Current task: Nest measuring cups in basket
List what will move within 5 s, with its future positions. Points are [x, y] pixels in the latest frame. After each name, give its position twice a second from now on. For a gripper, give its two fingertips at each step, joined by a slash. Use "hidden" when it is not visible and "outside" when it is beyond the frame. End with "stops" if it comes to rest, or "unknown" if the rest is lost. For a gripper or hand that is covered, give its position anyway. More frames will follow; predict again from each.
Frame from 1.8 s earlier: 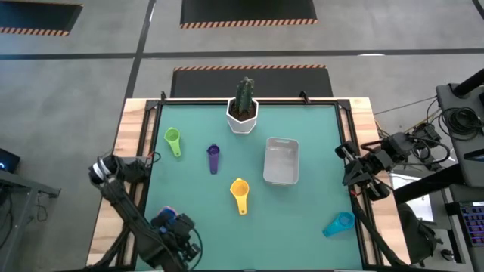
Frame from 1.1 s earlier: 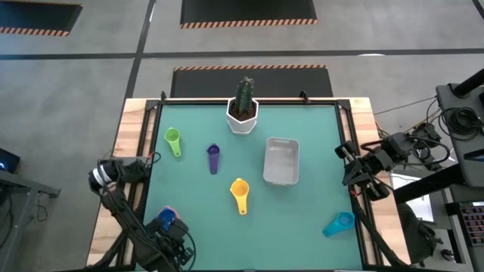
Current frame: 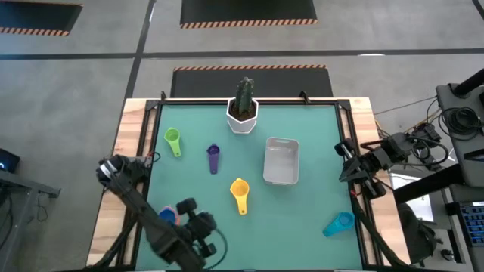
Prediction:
yellow measuring cup: [240, 194] [240, 194] [240, 194] [240, 194] [240, 194] hidden hidden hidden [239, 194] [236, 195] [218, 201]
robot's left gripper: [213, 219]/[213, 219] [222, 201]/[222, 201] [213, 182]/[213, 182] [224, 185]/[224, 185] [241, 197]/[241, 197] [246, 196]/[246, 196] [246, 190]/[251, 196] [245, 189]/[250, 195] [247, 192]/[248, 192] [246, 192]/[246, 192] [227, 202]/[227, 202]
robot's right gripper: [340, 180]/[340, 180] [340, 180]/[340, 180] [337, 182]/[337, 182] [330, 182]/[330, 182] [329, 183]/[329, 183] [330, 182]/[330, 182] [330, 183]/[330, 183] [330, 183]/[329, 183] [330, 183]/[329, 183] [330, 183]/[330, 183] [333, 181]/[333, 181]

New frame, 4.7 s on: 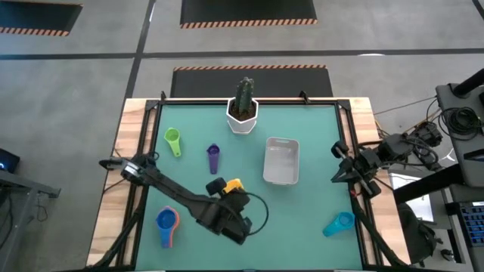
yellow measuring cup: [235, 195] [207, 204] [179, 214] [163, 221] [165, 224] stops
robot's left gripper: [240, 197]/[240, 197] [211, 213]/[211, 213] [178, 217]/[178, 217] [171, 220]/[171, 220] [172, 220]/[173, 221] [172, 221]/[175, 224] [196, 209]/[197, 211] [196, 181]/[198, 182] [185, 151]/[186, 152] [179, 130]/[182, 131] [175, 133]/[180, 135]

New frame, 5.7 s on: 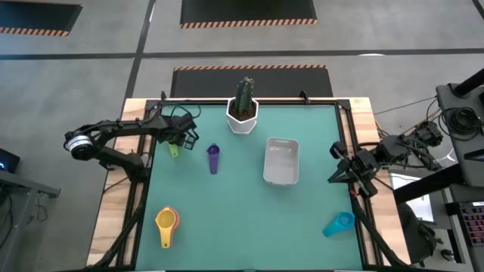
green measuring cup: [172, 141] [172, 141] [186, 146] [200, 173] [195, 209] [173, 221] [166, 222] [165, 223] stops
robot's left gripper: [176, 138]/[179, 139] [179, 138]/[179, 138] [193, 137]/[193, 137] [208, 170]/[208, 170] [206, 210]/[206, 210] [180, 221]/[180, 221] [172, 218]/[172, 218] [172, 222]/[172, 222] [171, 222]/[174, 223] [179, 235]/[182, 238] [174, 240]/[175, 242]

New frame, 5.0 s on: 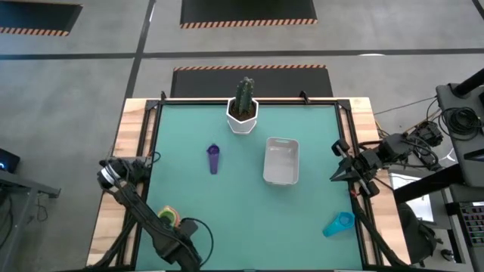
turquoise measuring cup: [340, 224] [340, 224] [340, 224] [340, 224] [340, 224] [340, 224] [340, 224] [340, 224] [339, 223] [328, 219] [288, 201]
robot's left gripper: [174, 240]/[175, 242] [173, 241]/[174, 243] [228, 233]/[228, 235] [234, 200]/[234, 203] [235, 184]/[235, 186] [224, 173]/[225, 175] [217, 165]/[218, 167] [219, 167]/[220, 169] [220, 167]/[221, 169] [225, 172]/[226, 174] [237, 198]/[238, 200]
robot's right gripper: [331, 180]/[331, 180] [331, 180]/[331, 180] [331, 180]/[331, 180] [317, 189]/[317, 189] [322, 211]/[322, 211] [342, 225]/[342, 225] [344, 229]/[345, 227] [352, 238]/[350, 230] [348, 235]/[346, 230] [336, 232]/[336, 232] [289, 208]/[289, 208]

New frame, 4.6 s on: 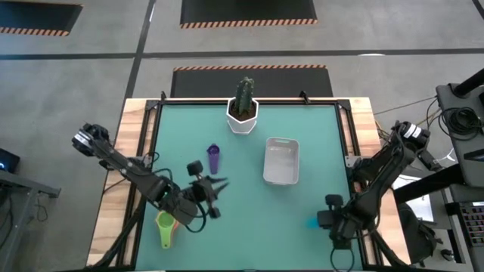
turquoise measuring cup: [325, 218] [278, 197] [262, 197] [254, 197] [248, 197] [235, 197] [222, 197] [200, 208] [176, 224] [168, 221] [164, 220]
robot's left gripper: [229, 179]/[229, 181] [237, 201]/[238, 204] [236, 203]/[240, 215] [243, 205]/[246, 215] [245, 210]/[246, 211] [243, 210]/[243, 210] [224, 205]/[224, 205] [192, 225]/[192, 225] [162, 237]/[162, 237] [151, 235]/[151, 235] [153, 235]/[153, 235]
robot's right gripper: [329, 231]/[329, 231] [281, 200]/[281, 200] [261, 192]/[261, 192] [256, 192]/[256, 192] [255, 192]/[255, 191] [257, 192]/[256, 188] [265, 179]/[265, 175] [272, 179]/[272, 173] [273, 185]/[273, 181] stops

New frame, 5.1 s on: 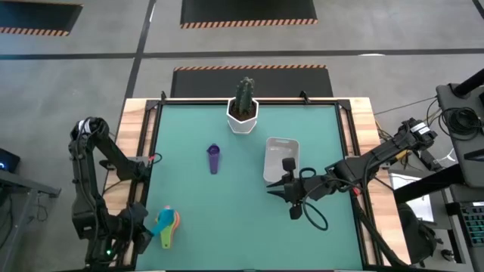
robot's left gripper: [152, 236]/[152, 236] [151, 235]/[152, 236] [154, 232]/[157, 235] [157, 232]/[157, 232] [155, 227]/[155, 227] [157, 231]/[157, 231] [158, 234]/[158, 234] [200, 205]/[200, 205] [219, 175]/[219, 175] [216, 160]/[216, 160] [212, 156]/[213, 156]
robot's right gripper: [272, 187]/[272, 184] [272, 187]/[272, 184] [272, 187]/[272, 184] [272, 187]/[272, 184] [272, 187]/[272, 184] [272, 188]/[272, 184] [272, 187]/[272, 184] [278, 186]/[277, 183] [288, 188]/[287, 186] stops

